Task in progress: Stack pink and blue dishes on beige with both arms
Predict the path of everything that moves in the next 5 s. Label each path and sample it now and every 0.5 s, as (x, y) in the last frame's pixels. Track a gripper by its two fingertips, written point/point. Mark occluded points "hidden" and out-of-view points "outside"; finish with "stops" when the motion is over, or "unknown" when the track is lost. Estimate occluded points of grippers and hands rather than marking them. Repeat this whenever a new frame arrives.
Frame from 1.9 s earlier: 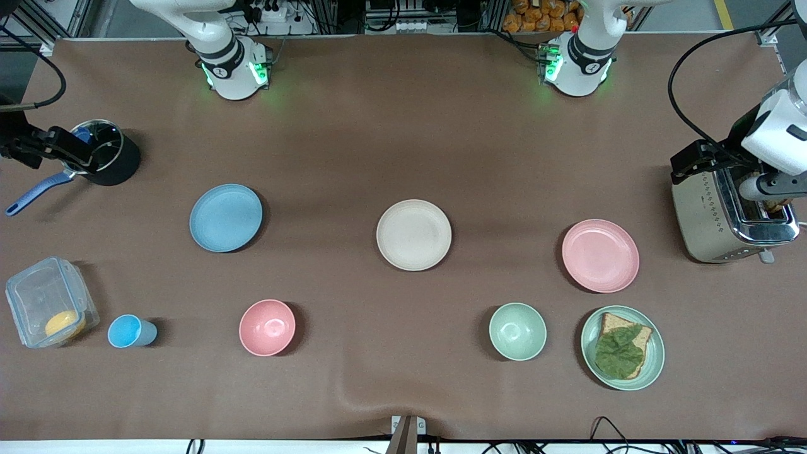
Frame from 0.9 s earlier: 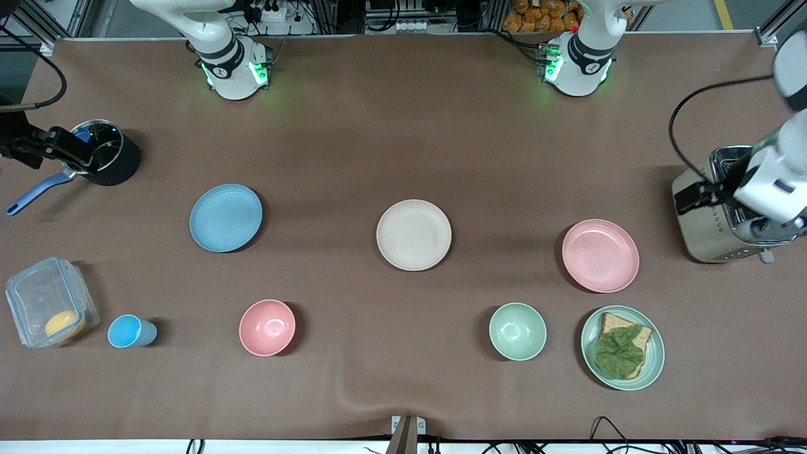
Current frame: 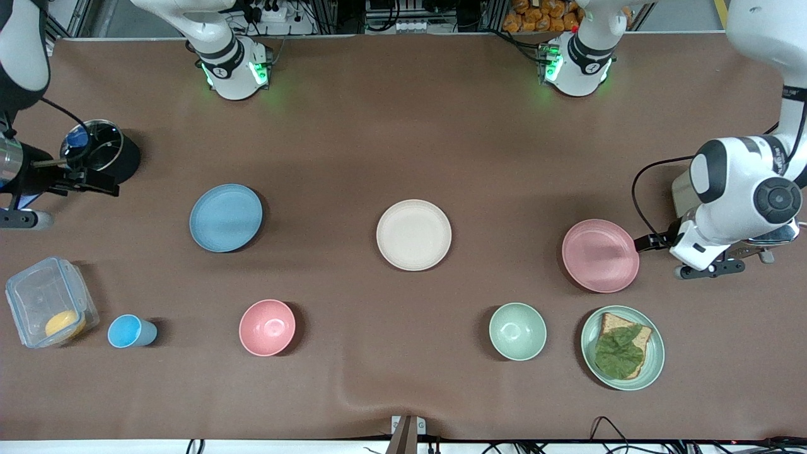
pink plate: (600, 256) (600, 256) (600, 256) (591, 260) (569, 260) (503, 241) (439, 226) (414, 227) stops
blue plate: (226, 218) (226, 218) (226, 218) (226, 218) (226, 218) (230, 220) (233, 222) (233, 222) (225, 222) (238, 226) (262, 231)
robot's left gripper: (639, 249)/(674, 244) (624, 247)/(656, 242) (622, 247)/(651, 242) (627, 248)/(633, 247) (607, 251)/(608, 250) (534, 229)/(535, 229) (474, 215)/(475, 215) (448, 216)/(450, 216) (448, 218)/(449, 218) (446, 219)/(448, 219) (439, 224)/(455, 221)
robot's right gripper: (70, 192)/(116, 192) (113, 216)/(152, 213) (137, 222)/(169, 217) (162, 226)/(190, 222) (174, 226)/(200, 222) (192, 223)/(203, 222) (197, 222)/(197, 222) (196, 222)/(197, 222) (187, 224)/(188, 224) (187, 227)/(187, 227) (216, 230)/(217, 230)

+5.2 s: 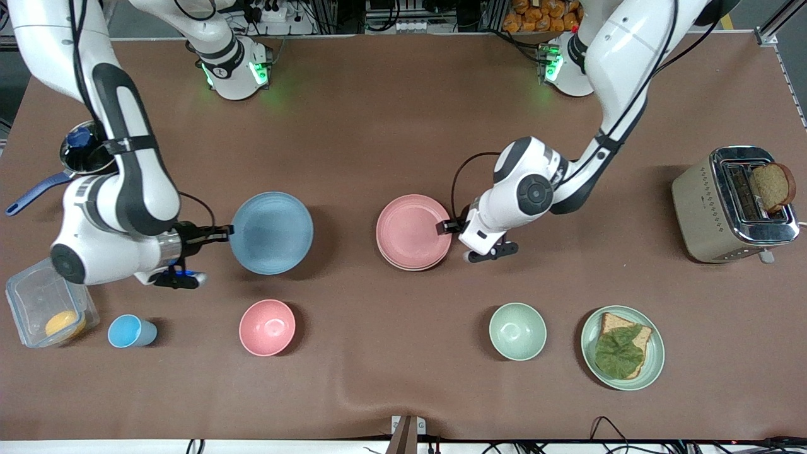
blue plate: (271, 233) (337, 224) (398, 221) (409, 224) (413, 228) stops
robot's left gripper: (442, 231)/(465, 226) (521, 236)/(559, 227) (601, 225)/(647, 218) (640, 197)/(691, 192) (645, 184)/(699, 179) (655, 176)/(710, 171) (662, 178)/(717, 171) (663, 176)/(717, 170) (669, 174)/(722, 167) (668, 174)/(721, 167) (666, 169)/(718, 162)
robot's right gripper: (232, 228)/(232, 228) (296, 218)/(296, 218) (359, 211)/(359, 211) (371, 212)/(371, 212) (379, 215)/(380, 215) (368, 219)/(389, 223) (314, 240)/(345, 250) (228, 241)/(261, 248) (158, 234)/(196, 242) (76, 196)/(121, 203) (49, 168)/(97, 176)

